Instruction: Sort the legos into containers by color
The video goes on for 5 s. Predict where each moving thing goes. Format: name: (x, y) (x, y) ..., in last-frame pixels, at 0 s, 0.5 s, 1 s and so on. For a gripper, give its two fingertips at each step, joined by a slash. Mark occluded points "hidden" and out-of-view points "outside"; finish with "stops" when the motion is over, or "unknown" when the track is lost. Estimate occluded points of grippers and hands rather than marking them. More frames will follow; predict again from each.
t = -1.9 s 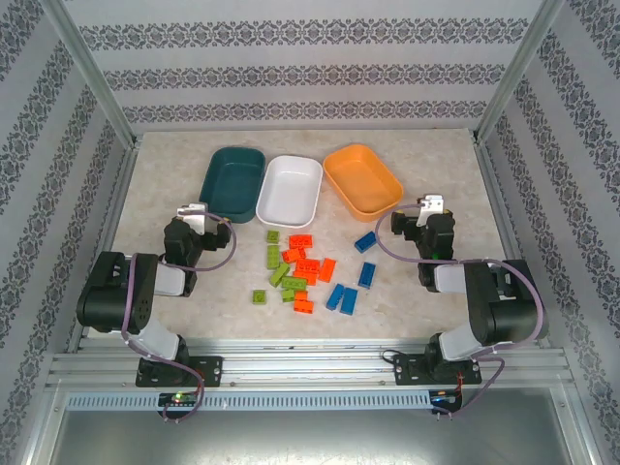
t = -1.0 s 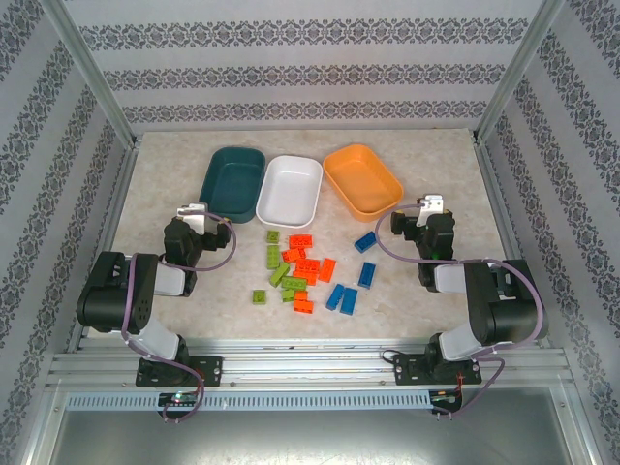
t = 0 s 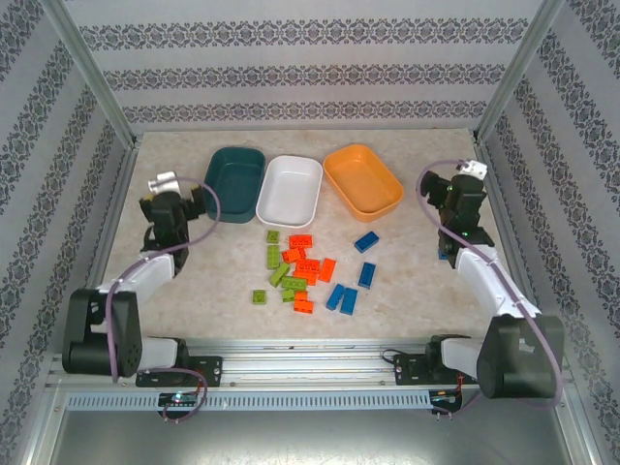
small blue lego brick: (446, 254) (446, 254) (446, 254) (446, 254) (446, 254) (433, 247) (428, 243) (427, 242) (427, 242) hidden hidden
robot's left gripper: (155, 196)/(190, 189) (168, 206)/(201, 193) (201, 242)/(230, 232) (206, 245)/(233, 236) stops
robot's right gripper: (431, 174)/(464, 188) (425, 217)/(457, 235) (432, 250)/(462, 269) (428, 253)/(452, 267) (428, 249)/(451, 262) (419, 242)/(436, 253) (415, 240)/(434, 249) (420, 235)/(437, 245) (424, 235)/(439, 244) (426, 240)/(435, 245) (412, 213)/(420, 218)

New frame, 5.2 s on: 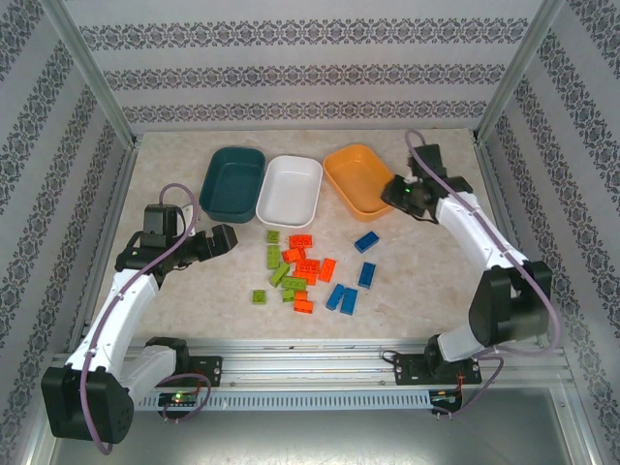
long blue lego brick: (367, 275) (367, 275) (367, 275) (367, 275) (367, 275) (367, 275) (367, 275) (367, 275) (369, 271) (376, 238) (373, 195)
robot's left gripper: (206, 247)/(234, 238) (233, 247)/(256, 242) (239, 251)/(261, 247) (239, 253)/(262, 250) (241, 255)/(265, 255) (257, 267)/(281, 277) stops
robot's right gripper: (387, 197)/(395, 201) (339, 176)/(347, 179) (335, 175)/(343, 178) (336, 176)/(351, 182) (357, 170)/(379, 176) (362, 260)/(387, 263) (357, 274)/(380, 276) (355, 273)/(373, 275) (364, 273)/(373, 274) (369, 229)/(379, 231) (368, 192)/(376, 194)

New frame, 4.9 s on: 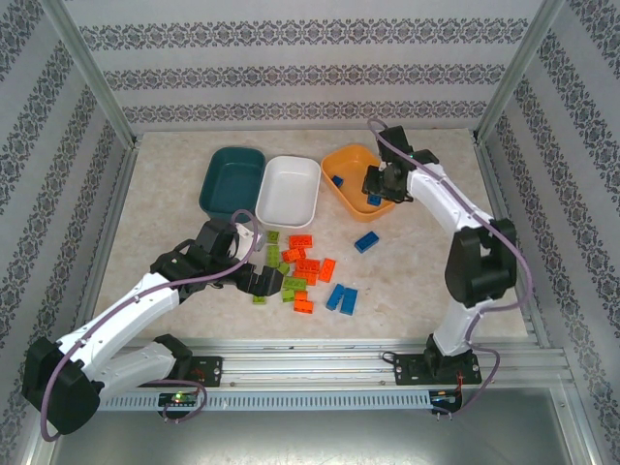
long blue lego brick: (375, 195) (363, 198) (356, 201) stops
robot's left gripper: (255, 269)/(281, 281) (255, 269)/(281, 281) (253, 269)/(279, 280) (246, 280)/(275, 287) (241, 292)/(267, 296) (249, 295)/(267, 297) (254, 296)/(266, 297) (249, 269)/(263, 270) (241, 275)/(261, 278) (248, 302)/(269, 305) (252, 298)/(268, 300)
robot's right gripper: (369, 190)/(378, 192) (358, 194)/(366, 197) (354, 189)/(371, 194) (371, 201)/(391, 208) (353, 256)/(374, 259) (354, 263)/(375, 266) (354, 263)/(375, 267) (355, 266)/(376, 270) (356, 271)/(377, 274) (351, 271)/(371, 276) (351, 273)/(372, 277)

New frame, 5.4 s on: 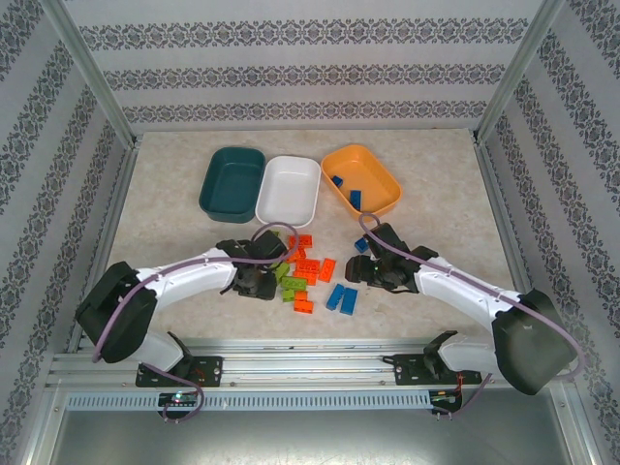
long blue lego brick: (366, 242) (366, 242) (366, 242) (366, 242) (366, 242) (367, 243) (371, 246) (385, 250) (383, 249) (378, 226) (372, 201)
robot's left gripper: (257, 290)/(268, 292) (275, 200)/(285, 202) (287, 193)/(296, 194) (281, 195)/(294, 197) (277, 187)/(296, 190) (243, 206)/(269, 209) (225, 219)/(253, 223) stops
robot's right gripper: (351, 273)/(371, 277) (352, 277)/(372, 281) (355, 280)/(376, 284) (363, 278)/(384, 283) (365, 261)/(385, 268) (363, 245)/(383, 253) (365, 243)/(384, 250) (376, 243)/(400, 251) (366, 252)/(391, 252) (375, 252)/(384, 252) (387, 240)/(396, 241)

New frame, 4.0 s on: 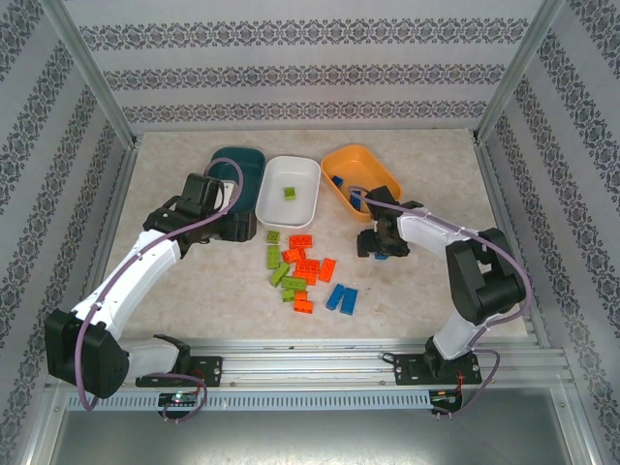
long blue lego brick: (383, 249) (377, 224) (372, 199) (367, 176) hidden hidden (351, 174) stops
long green lego brick: (294, 283) (294, 283) (294, 283) (294, 283) (294, 283) (294, 283) (294, 283) (294, 283) (294, 283) (292, 283) (292, 268)
robot's left gripper: (223, 222)/(251, 225) (222, 222)/(250, 225) (223, 222)/(252, 225) (234, 229)/(262, 231) (255, 243)/(283, 249) (255, 243)/(283, 249) (256, 244)/(285, 254) (260, 264)/(289, 274) (263, 276)/(284, 283) (272, 279)/(281, 282) (271, 273)/(278, 275)
robot's right gripper: (366, 252)/(391, 251) (375, 252)/(384, 252) (387, 241)/(396, 243) (361, 177)/(369, 179) (354, 166)/(361, 169) (351, 172)/(369, 179) (337, 209)/(359, 210) (347, 293)/(366, 293) (344, 294)/(363, 296) stops

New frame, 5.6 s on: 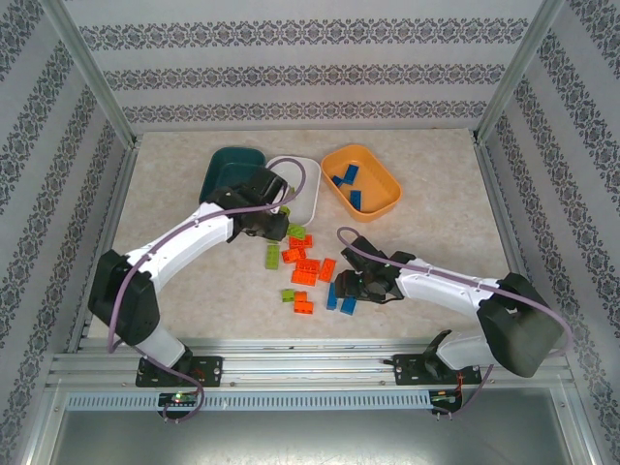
long green lego brick: (282, 217) (285, 191) hidden (283, 205) stops
long green lego brick: (294, 230) (295, 202) (299, 205) (300, 205) hidden (300, 205) stops
long blue lego brick: (350, 302) (350, 302) (352, 303) (352, 303) (352, 303) (345, 301) (347, 301) (350, 305) (353, 310) (363, 326) (367, 331)
robot's left gripper: (274, 227)/(280, 229) (275, 199)/(282, 201) (279, 200)/(288, 203) (272, 190)/(290, 197) (289, 253)/(310, 262) (275, 254)/(305, 267) (270, 256)/(301, 269) (265, 259)/(297, 272) (262, 261)/(294, 275) stops
robot's right gripper: (341, 290)/(360, 293) (343, 290)/(362, 293) (347, 292)/(366, 295) (348, 290)/(368, 294) (353, 290)/(373, 295) (337, 288)/(358, 292) (342, 289)/(361, 292) (346, 297)/(372, 302) (343, 301)/(371, 305) (344, 304)/(354, 305) (340, 298)/(368, 300)

